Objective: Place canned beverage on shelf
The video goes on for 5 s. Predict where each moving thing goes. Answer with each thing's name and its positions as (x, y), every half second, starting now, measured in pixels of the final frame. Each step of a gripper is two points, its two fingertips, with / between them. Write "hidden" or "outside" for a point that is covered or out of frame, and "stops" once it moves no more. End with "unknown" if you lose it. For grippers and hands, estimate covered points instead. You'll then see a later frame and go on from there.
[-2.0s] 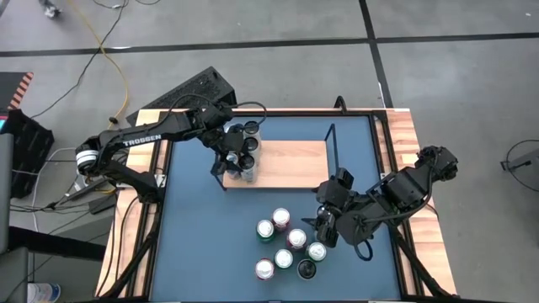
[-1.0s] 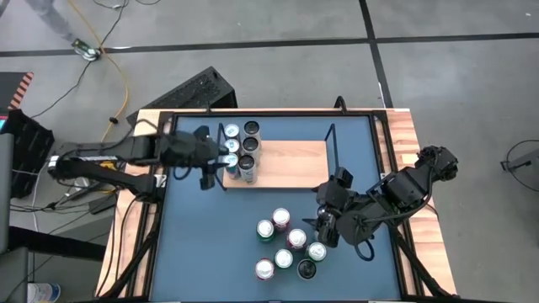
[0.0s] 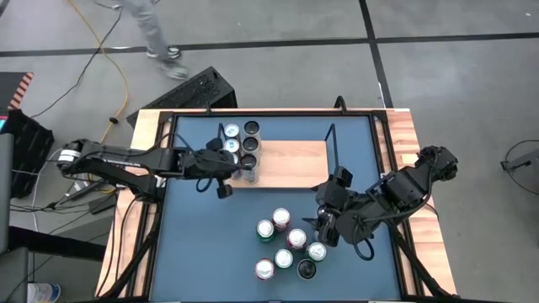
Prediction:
silver can with black lid: hidden (323, 218) hidden hidden hidden hidden hidden hidden hidden (303, 202) hidden
robot's left gripper: (241, 167)/(241, 167) (241, 182)/(241, 184) (235, 206)/(230, 218) (231, 215)/(223, 232) (230, 217)/(221, 234) (230, 215)/(222, 233) (230, 214)/(223, 231) (231, 211)/(224, 228) (232, 210)/(225, 227) (233, 200)/(229, 218) (230, 198)/(227, 215)
robot's right gripper: (304, 218)/(312, 191) (309, 224)/(316, 197) (325, 233)/(334, 208) (316, 214)/(330, 196) (320, 217)/(339, 204) (318, 215)/(337, 202) (314, 217)/(332, 205) (317, 219)/(330, 209) (315, 217)/(325, 210) (307, 196)/(317, 189) (301, 186)/(311, 179)

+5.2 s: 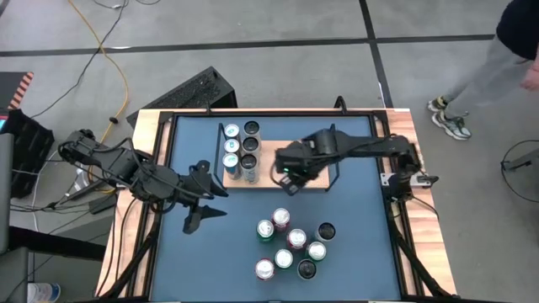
robot's left gripper: (229, 197)/(227, 214) (226, 197)/(225, 213) (227, 191)/(227, 208) (227, 191)/(227, 208) (227, 192)/(226, 208) (228, 186)/(228, 203) (249, 166)/(249, 184) (271, 165)/(271, 186) (282, 158)/(284, 178) (287, 158)/(289, 177) (281, 158)/(284, 177)
robot's right gripper: (296, 182)/(305, 174) (280, 176)/(290, 168) (283, 170)/(292, 163) (281, 172)/(290, 163) (276, 173)/(287, 162) (275, 166)/(287, 155) (300, 156)/(313, 143) (313, 176)/(324, 160) (312, 185)/(322, 169) stops

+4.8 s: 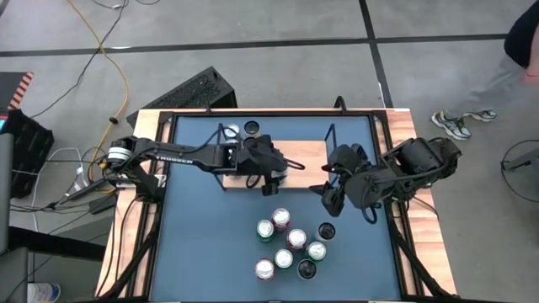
silver can with black lid: (279, 172) (281, 170) (283, 168) (279, 155) (274, 139) (272, 133) (272, 132) (273, 131) (275, 133) stops
robot's left gripper: (284, 156)/(287, 175) (281, 160)/(283, 174) (286, 161)/(283, 176) (280, 131)/(273, 145) (277, 120)/(271, 133) (278, 112)/(273, 126) (278, 115)/(274, 128) (278, 118)/(274, 131) (277, 117)/(275, 130) (281, 120)/(277, 133) (281, 121)/(278, 134)
robot's right gripper: (312, 186)/(322, 170) (312, 186)/(322, 169) (312, 186)/(322, 169) (312, 185)/(324, 168) (309, 169)/(323, 154) (307, 155)/(322, 142) stops

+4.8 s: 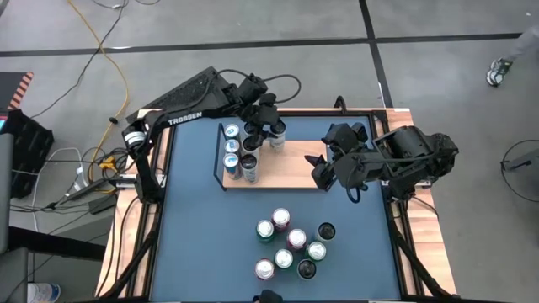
robot's left gripper: (281, 121)/(278, 134) (281, 122)/(278, 135) (281, 121)/(278, 136) (282, 116)/(278, 132) (276, 108)/(271, 126) (235, 88)/(234, 111) (218, 88)/(218, 112) (217, 91)/(217, 114) (223, 100)/(221, 123) (264, 136)/(257, 158) (305, 167)/(299, 187)
robot's right gripper: (307, 155)/(322, 141) (307, 156)/(321, 141) (307, 156)/(321, 141) (307, 157)/(321, 141) (307, 143)/(322, 127) (296, 128)/(306, 114) (288, 125)/(293, 119) (283, 130)/(285, 128) (288, 127)/(289, 125) (318, 127)/(319, 124) (341, 129)/(343, 121)

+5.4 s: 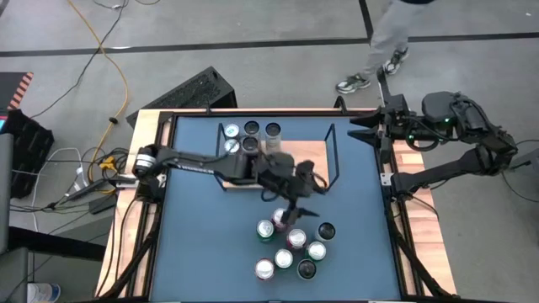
silver can with black lid: (324, 233) (324, 233) (324, 233) (324, 233) (324, 233) (325, 231) (322, 223) (304, 197) (286, 171) (274, 152) (271, 148)
robot's left gripper: (326, 195)/(320, 216) (337, 216)/(336, 238) (337, 216)/(339, 236) (329, 219)/(332, 239) (327, 221)/(330, 241) (328, 223)/(331, 238) (332, 214)/(334, 229) (318, 177)/(316, 194) (291, 151)/(288, 167) (278, 138)/(276, 153) (274, 137)/(273, 150)
robot's right gripper: (348, 131)/(350, 121) (355, 134)/(356, 124) (377, 130)/(377, 120) (379, 132)/(379, 123) (379, 132)/(379, 123) (379, 134)/(379, 125) (379, 136)/(380, 127) (379, 136)/(380, 127) (379, 121)/(382, 113) (382, 110)/(386, 103) (382, 110)/(386, 102)

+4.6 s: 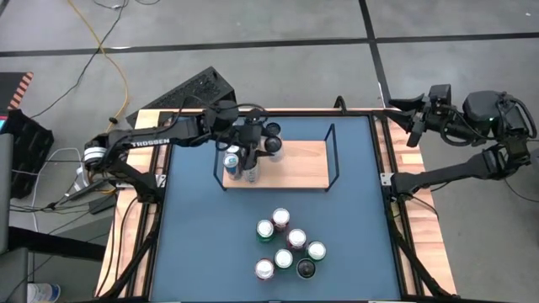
robot's left gripper: (276, 136)/(275, 151) (273, 137)/(273, 150) (277, 140)/(276, 154) (279, 145)/(279, 159) (279, 145)/(280, 158) (280, 140)/(281, 158) (280, 140)/(282, 158) (262, 112)/(267, 135) (227, 103)/(234, 128) (225, 110)/(231, 136) (225, 111)/(231, 137)
robot's right gripper: (382, 110)/(386, 102) (382, 110)/(386, 102) (382, 110)/(386, 102) (382, 110)/(386, 102) (382, 110)/(386, 103) (382, 112)/(386, 104) (376, 115)/(381, 107) (312, 138)/(317, 128) (293, 155)/(295, 151) (281, 162)/(281, 162) (275, 156)/(275, 156)

